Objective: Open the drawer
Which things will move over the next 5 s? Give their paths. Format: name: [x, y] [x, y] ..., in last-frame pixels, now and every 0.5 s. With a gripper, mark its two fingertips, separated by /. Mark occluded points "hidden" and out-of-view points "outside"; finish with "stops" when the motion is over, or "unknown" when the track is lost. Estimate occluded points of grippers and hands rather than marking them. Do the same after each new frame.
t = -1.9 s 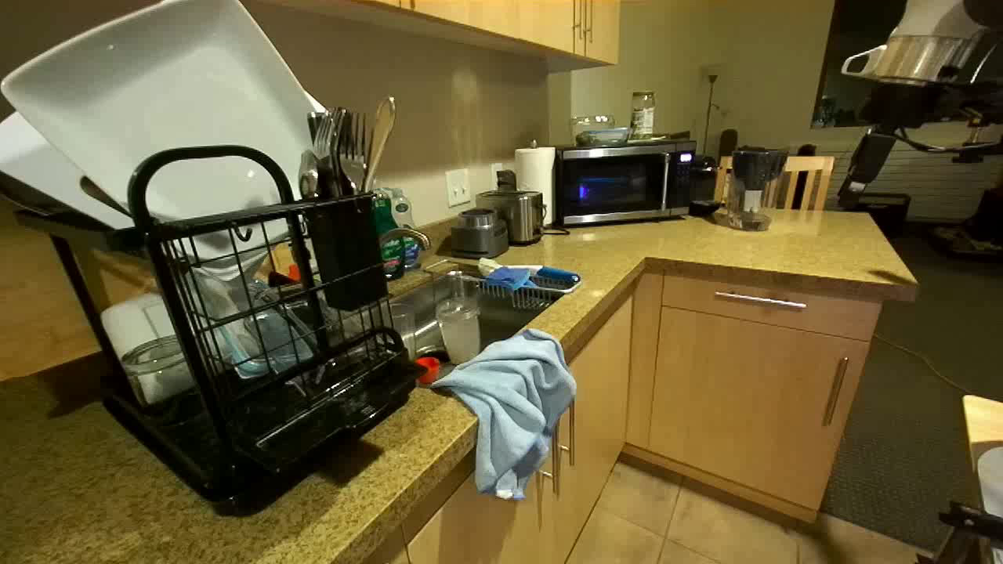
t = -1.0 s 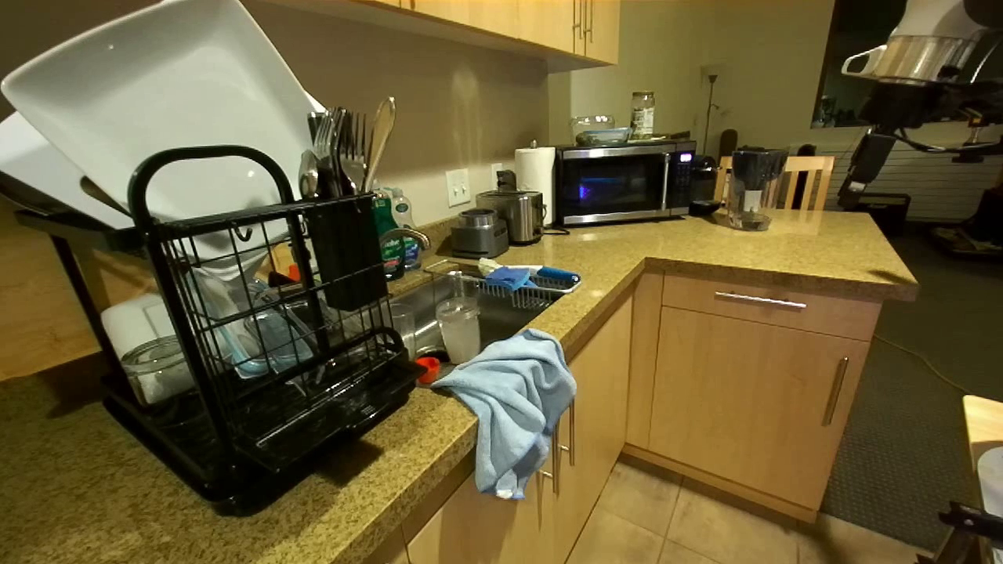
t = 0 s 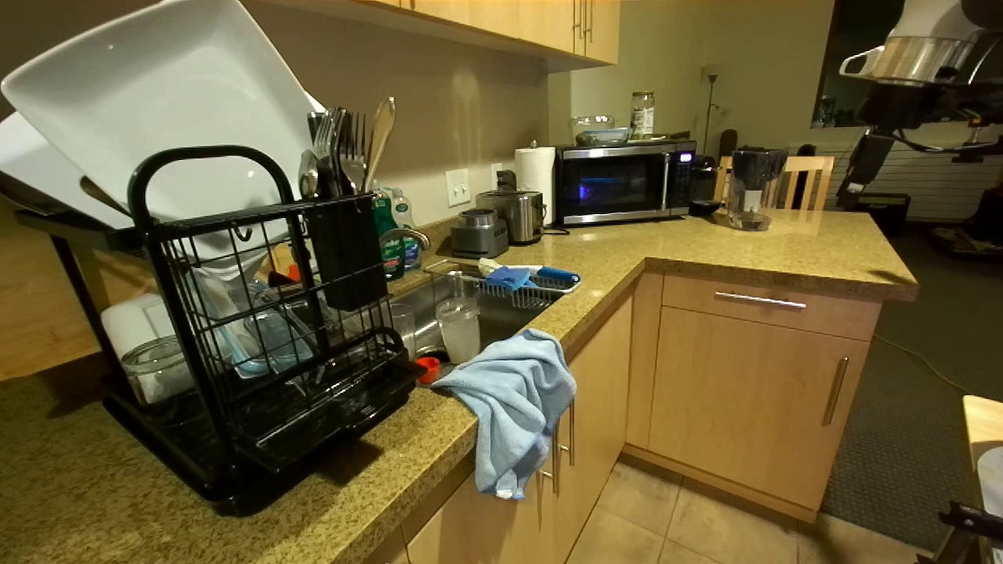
gripper: [844, 198]/[843, 208] [795, 210]/[787, 224] [756, 230]/[739, 244] [755, 258]/[737, 273] [777, 286]/[769, 311] [795, 298]/[798, 329] [783, 286]/[787, 320] [759, 258]/[759, 292] [744, 253]/[743, 287] [738, 260]/[739, 293] [745, 263]/[747, 297]

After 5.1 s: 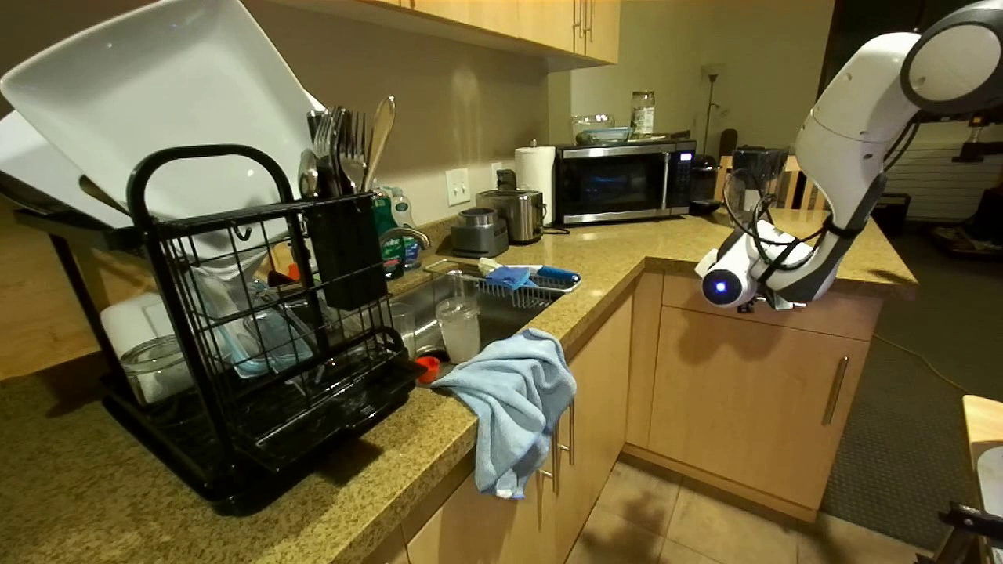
gripper: [747, 264]/[749, 298] [753, 274]/[753, 307] [749, 279]/[750, 313] [749, 283]/[750, 317] [747, 287]/[749, 319] [740, 283]/[741, 313] [736, 286]/[737, 315] [733, 283]/[736, 312] [732, 285]/[734, 308] [731, 288]/[733, 299] [731, 288]/[732, 294]

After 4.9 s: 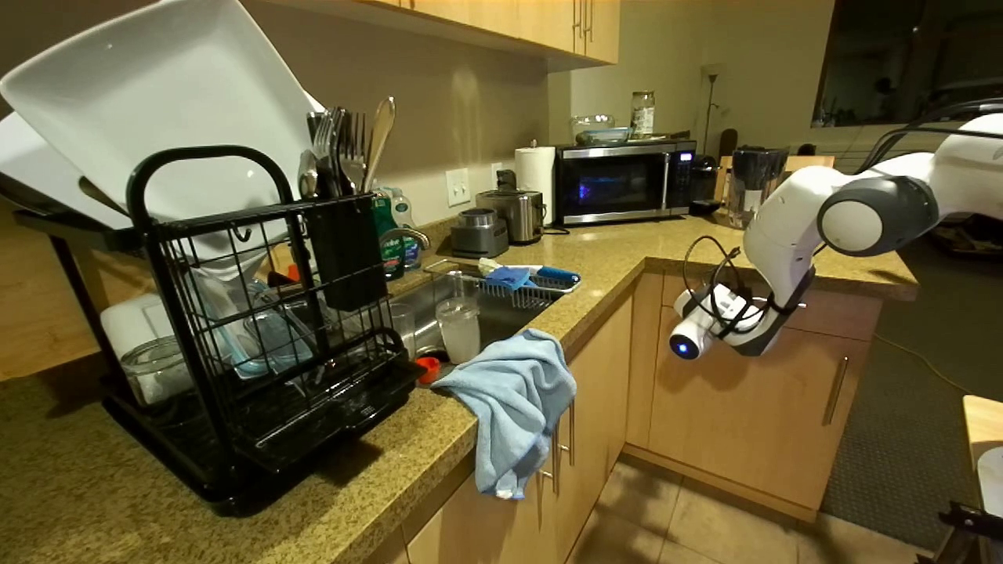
wooden drawer with metal handle: [768, 306] [768, 308] [768, 315] [768, 324] [768, 330] stops
gripper: [731, 288]/[732, 293] [730, 291]/[731, 296] [726, 300]/[727, 305] [720, 313]/[721, 318] [726, 322]/[728, 339] [742, 311]/[740, 343] [749, 310]/[743, 343] [750, 318]/[745, 353] [731, 340]/[732, 378] [722, 330]/[731, 369] [722, 317]/[739, 354]

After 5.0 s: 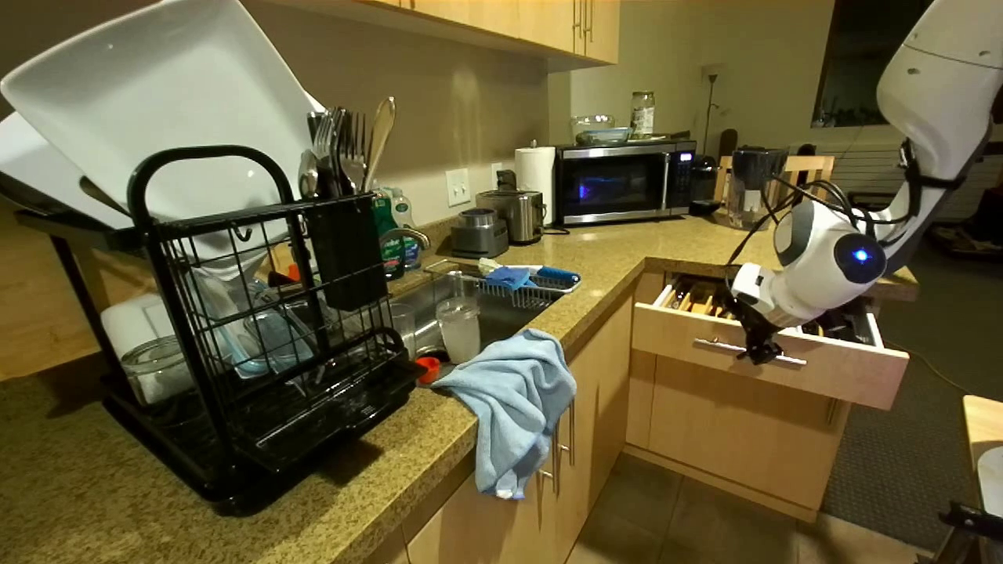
gripper: [722, 317]/[739, 354] [718, 318]/[739, 353] [724, 300]/[742, 334] [744, 306]/[752, 339] [745, 319]/[754, 350] [736, 335]/[748, 363] [729, 332]/[741, 357] [724, 323]/[737, 348] [730, 331]/[743, 355] [731, 338]/[742, 362] [734, 342]/[743, 364]

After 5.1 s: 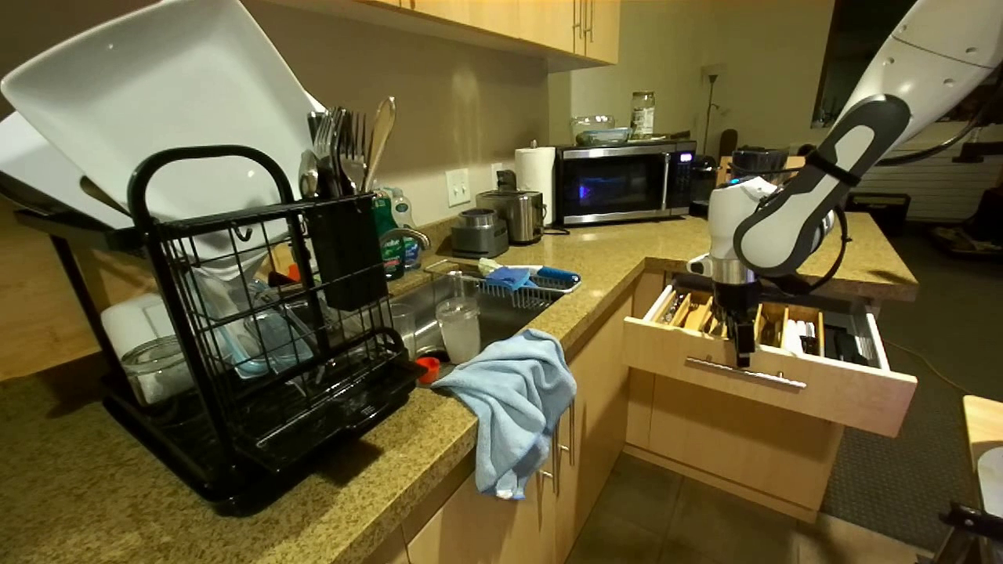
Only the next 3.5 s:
gripper: [734, 342]/[743, 365] [734, 345]/[742, 367] [734, 351]/[745, 372] [732, 340]/[744, 366] [747, 302]/[755, 329] [758, 278]/[767, 306] [762, 271]/[780, 297] [765, 270]/[790, 292]

